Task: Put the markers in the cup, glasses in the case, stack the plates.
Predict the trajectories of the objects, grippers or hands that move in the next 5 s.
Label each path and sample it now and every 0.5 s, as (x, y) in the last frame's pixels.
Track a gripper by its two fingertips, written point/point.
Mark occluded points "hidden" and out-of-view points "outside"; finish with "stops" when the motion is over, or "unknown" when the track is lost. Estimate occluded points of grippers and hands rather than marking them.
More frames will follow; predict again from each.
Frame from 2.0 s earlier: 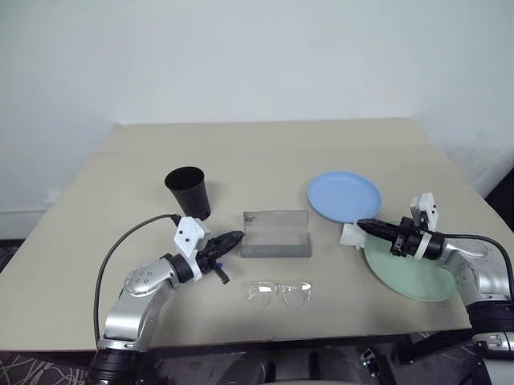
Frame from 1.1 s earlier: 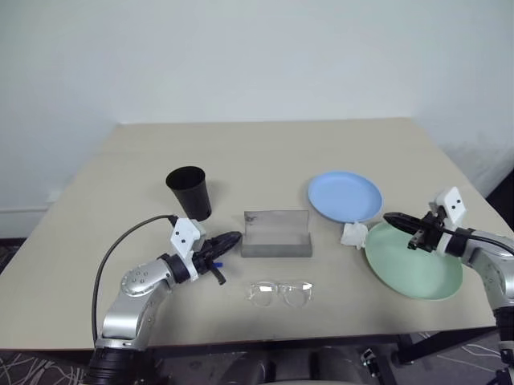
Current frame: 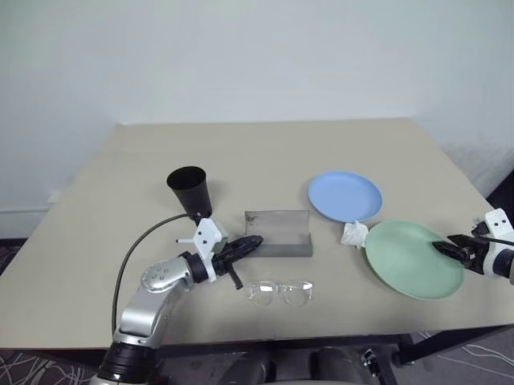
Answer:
green plate: (414, 260) (414, 260) (414, 260) (391, 235) (364, 205) (347, 191) stops
crumpled white tissue: (354, 235) (354, 235) (354, 235) (360, 239) (367, 243) (364, 241) (364, 241) (363, 240) (362, 235) (358, 218) (352, 173)
right gripper: (432, 243)/(447, 237) (435, 245)/(447, 241) (436, 242)/(443, 241) (415, 217)/(421, 215) (390, 186)/(394, 184) (376, 178)/(381, 174) (374, 182)/(380, 176) (362, 220)/(374, 206) (362, 234)/(371, 217) (360, 219)/(364, 213) (351, 179)/(357, 174)

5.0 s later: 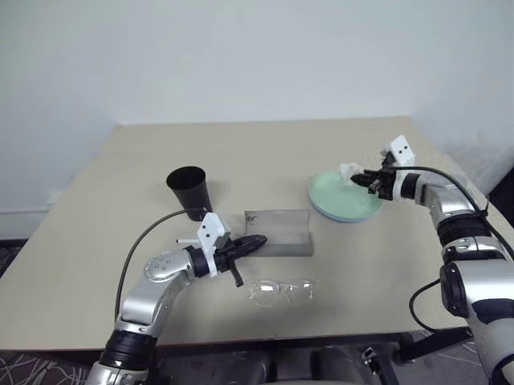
crumpled white tissue: (352, 173) (352, 185) (358, 190) stops
clear eyeglasses: (279, 293) (279, 293) (279, 293) (279, 293) (279, 293) (279, 290) (279, 288) (283, 288) (281, 259) (279, 219) (276, 229)
left gripper: (267, 239)/(265, 237) (264, 239)/(262, 237) (269, 249)/(269, 247) (277, 268)/(278, 264) (284, 286)/(287, 282) (278, 292)/(284, 275) (284, 292)/(288, 278) (284, 284)/(286, 281) (281, 255)/(284, 252) (278, 216)/(281, 212) (275, 225)/(278, 222)
right gripper: (351, 179)/(357, 174) (344, 192)/(355, 178) (337, 210)/(344, 192) (334, 226)/(339, 206) (331, 242)/(333, 221) (329, 241)/(333, 220) (329, 241)/(333, 221) (331, 241)/(335, 221) (333, 234)/(339, 213) (336, 224)/(344, 205) (335, 223)/(343, 203)

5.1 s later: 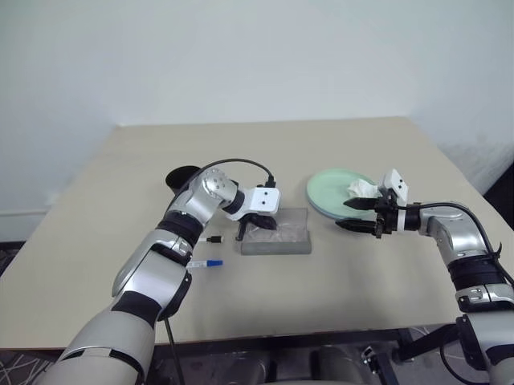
gray glasses case: (276, 234) (276, 234) (276, 234) (276, 236) (275, 243) stops
left gripper: (275, 229)/(277, 226) (278, 245)/(281, 230) (284, 193)/(284, 190) (266, 212)/(267, 209) (264, 235)/(266, 232) (257, 247)/(258, 244) (249, 245)/(250, 242) (245, 242)/(246, 239) (224, 242)/(225, 235) (208, 259)/(210, 244) (198, 275)/(199, 254)
right gripper: (335, 223)/(343, 203) (334, 224)/(342, 205) (333, 225)/(341, 205) (330, 223)/(337, 203) (329, 224)/(336, 205) (326, 223)/(333, 203) (324, 224)/(330, 205) (322, 225)/(328, 206) (317, 228)/(324, 209) stops

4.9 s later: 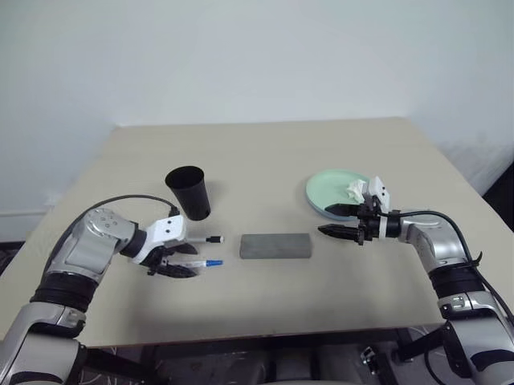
blue-capped marker: (192, 264) (190, 265) (194, 261) (202, 144) (177, 138) (181, 158) (186, 177) (190, 192) hidden hidden (190, 192)
left gripper: (198, 275)/(198, 253) (198, 277)/(199, 260) (202, 262)/(202, 257) (210, 142)/(204, 137) (181, 134)/(173, 132) (187, 137)/(174, 132) (192, 139)/(175, 128) (198, 150)/(181, 131) (197, 203)/(192, 183) (199, 241)/(202, 220) (200, 251)/(204, 231)
right gripper: (317, 228)/(324, 209) (317, 228)/(324, 209) (317, 228)/(324, 209) (312, 226)/(319, 207) (308, 227)/(315, 207) (307, 227)/(314, 206) (307, 226)/(313, 206) (307, 226)/(313, 205) (305, 224)/(312, 203) stops

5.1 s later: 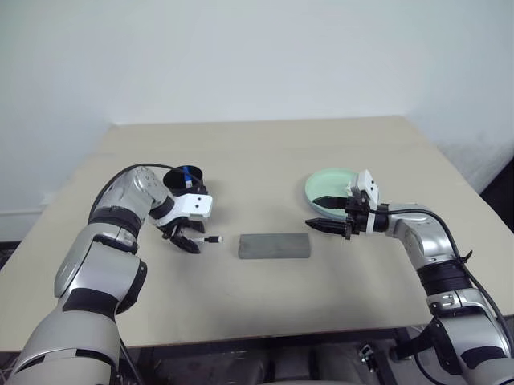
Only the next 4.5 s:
black-capped marker: (198, 240) (203, 240) (225, 196) (201, 124) (181, 145) (186, 153) (186, 160) hidden hidden hidden
left gripper: (200, 253)/(205, 233) (206, 242)/(209, 237) (228, 197)/(228, 192) (205, 123)/(199, 120) (185, 142)/(178, 140) (189, 148)/(181, 146) (194, 152)/(180, 148) (203, 155)/(178, 147) (216, 175)/(194, 160) (223, 213)/(200, 200)
right gripper: (305, 221)/(312, 201) (305, 221)/(312, 201) (305, 220)/(312, 199) (303, 213)/(311, 192) (303, 213)/(310, 192) (303, 213)/(310, 192) (303, 213)/(310, 192) (302, 213)/(310, 192) (305, 216)/(313, 196) (323, 225)/(333, 208)

